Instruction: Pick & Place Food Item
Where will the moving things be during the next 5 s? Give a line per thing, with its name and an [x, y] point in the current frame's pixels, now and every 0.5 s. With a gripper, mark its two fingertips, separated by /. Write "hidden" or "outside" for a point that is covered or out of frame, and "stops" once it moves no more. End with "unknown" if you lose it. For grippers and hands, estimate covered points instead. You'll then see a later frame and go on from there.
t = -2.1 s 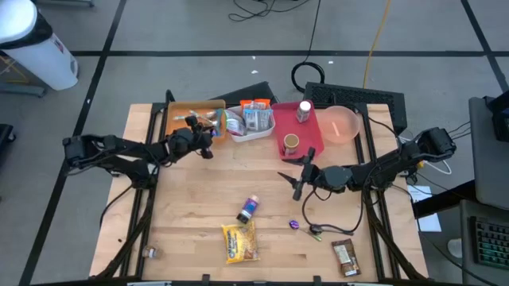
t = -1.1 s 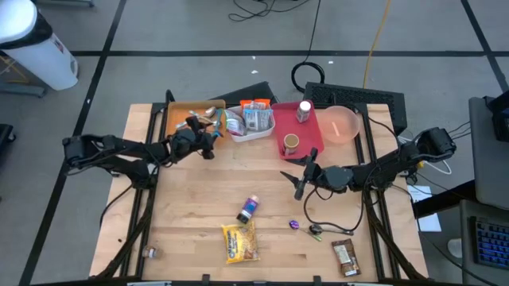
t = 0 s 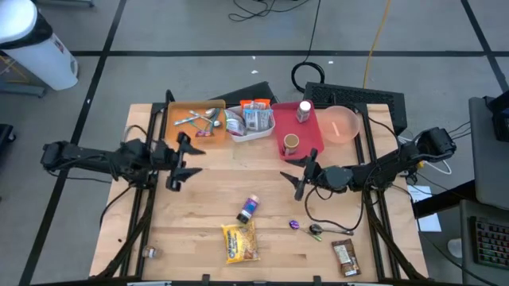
robot's left gripper: [207, 154]/[204, 170] [228, 182]/[224, 196] [237, 186]/[234, 200] [237, 185]/[235, 199] [237, 185]/[235, 199] [237, 185]/[235, 199] [237, 185]/[235, 199] [237, 185]/[235, 199] [237, 185]/[235, 199] [237, 185]/[235, 199] [236, 195]/[231, 209]
robot's right gripper: [280, 171]/[284, 161] [278, 183]/[280, 171] [278, 179]/[280, 167] [278, 179]/[280, 167] [278, 175]/[280, 163] [278, 175]/[280, 163] [278, 175]/[280, 163] [278, 178]/[279, 166] [279, 192]/[277, 180] stops

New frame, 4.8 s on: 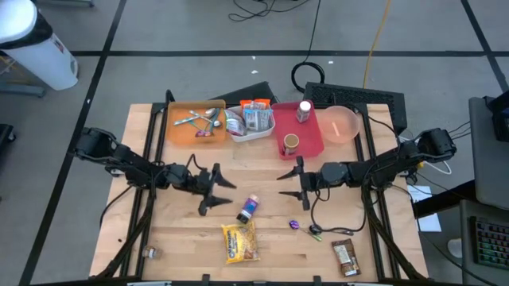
black spoon: [328, 230] [328, 230] [328, 230] [328, 230] [328, 230] [328, 230] [328, 230] [328, 236] [324, 245] [322, 231] [313, 222]
robot's left gripper: [237, 188]/[233, 202] [241, 199]/[238, 213] [245, 203]/[241, 217] [247, 198]/[243, 212] stops
robot's right gripper: [278, 191]/[277, 179] [280, 198]/[278, 186] [293, 212]/[290, 201] [309, 226]/[308, 216] [313, 228]/[312, 219] [313, 226]/[313, 220] [310, 230]/[310, 225] [312, 230]/[312, 228] [312, 229]/[312, 229] [306, 219]/[306, 219] [298, 210]/[298, 210]

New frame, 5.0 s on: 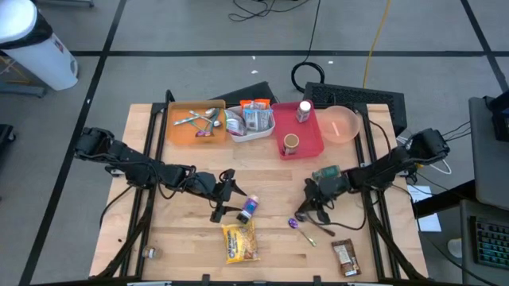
black spoon: [313, 222] [309, 220] [313, 220] [313, 220] [313, 220] [313, 220] [313, 220] [313, 221] [306, 216] [286, 189] [273, 183]
robot's left gripper: [247, 196]/[243, 210] [247, 196]/[243, 210] [247, 196]/[243, 210] [247, 195]/[243, 210] [247, 195]/[243, 210] [248, 195]/[244, 209] [248, 193]/[244, 207] [248, 193]/[244, 207] [248, 193]/[244, 207] [252, 179]/[251, 194] [258, 161]/[260, 176]
robot's right gripper: [298, 210]/[298, 210] [295, 207]/[295, 207] [299, 207]/[299, 207] [298, 208]/[298, 206] [298, 209]/[298, 203] [299, 212]/[299, 206] [300, 213]/[300, 207] [298, 216]/[298, 212] [290, 207]/[290, 206] [281, 179]/[281, 179] [266, 175]/[266, 175]

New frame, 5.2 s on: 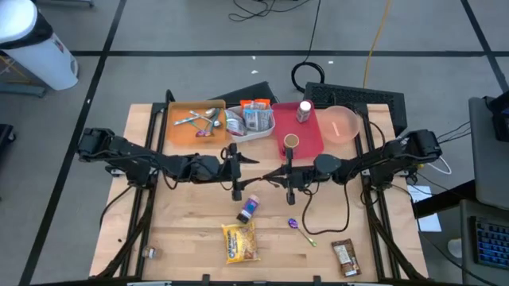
black spoon: [268, 180] [267, 179] [267, 178] [266, 177] [264, 172] [253, 168] [227, 156] [210, 140] [205, 127] stops
robot's left gripper: [260, 163]/[261, 179] [257, 169]/[258, 184] [260, 169]/[261, 184] [263, 164]/[264, 177] [264, 167]/[264, 168] [258, 165]/[258, 165] [226, 148]/[226, 148] [211, 137]/[211, 137] [205, 121]/[205, 121] [207, 112]/[207, 112] [212, 114]/[212, 115]
robot's right gripper: [263, 174]/[263, 174] [263, 171]/[263, 171] [263, 171]/[263, 171] [263, 172]/[263, 172] [263, 171]/[263, 170] stops

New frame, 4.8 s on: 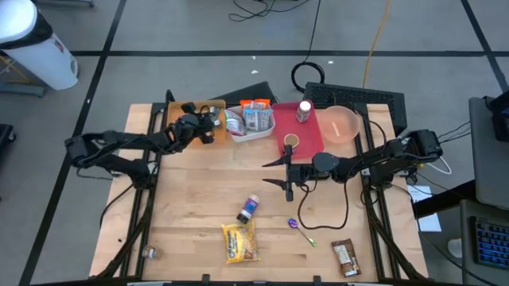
robot's left gripper: [209, 112]/[210, 112] [212, 115]/[212, 115] [213, 116]/[216, 122] [213, 114]/[218, 124] [220, 115]/[225, 128] [216, 142]/[213, 157] [246, 157]/[245, 172] [257, 159]/[257, 172] [252, 177]/[251, 189] [244, 202]/[242, 215] [242, 209]/[239, 222]
robot's right gripper: [263, 179]/[262, 167] [263, 179]/[262, 167] [262, 178]/[262, 166] [262, 178]/[262, 166] [262, 178]/[262, 166] [262, 178]/[262, 167] [263, 179]/[262, 167] [263, 181]/[263, 169] [268, 193]/[268, 183] [274, 224]/[271, 213] [286, 233]/[282, 220]

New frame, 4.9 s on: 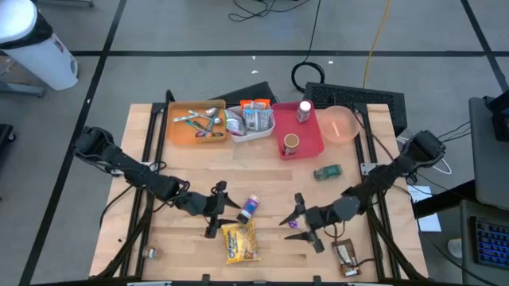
green spice bottle: [328, 172] [328, 172] [328, 172] [328, 172] [328, 172] [328, 172] [327, 172] [324, 171] [306, 168] [286, 153] [274, 143]
robot's left gripper: [241, 209]/[239, 222] [244, 197]/[243, 210] [252, 170]/[253, 183] [255, 146]/[257, 159] [255, 130]/[256, 143] [254, 126]/[255, 138] [254, 127]/[255, 140] [254, 127]/[255, 140] [254, 127]/[255, 140] [255, 130]/[256, 143] [257, 133]/[258, 147]
robot's right gripper: [284, 238]/[280, 225] [299, 200]/[299, 188] [306, 182]/[307, 172] [317, 170]/[317, 160] [322, 170]/[323, 158] [328, 176]/[329, 162] [327, 179]/[325, 165] [328, 176]/[326, 166] [309, 172]/[306, 162] [280, 160]/[279, 149] [266, 145]/[267, 133]

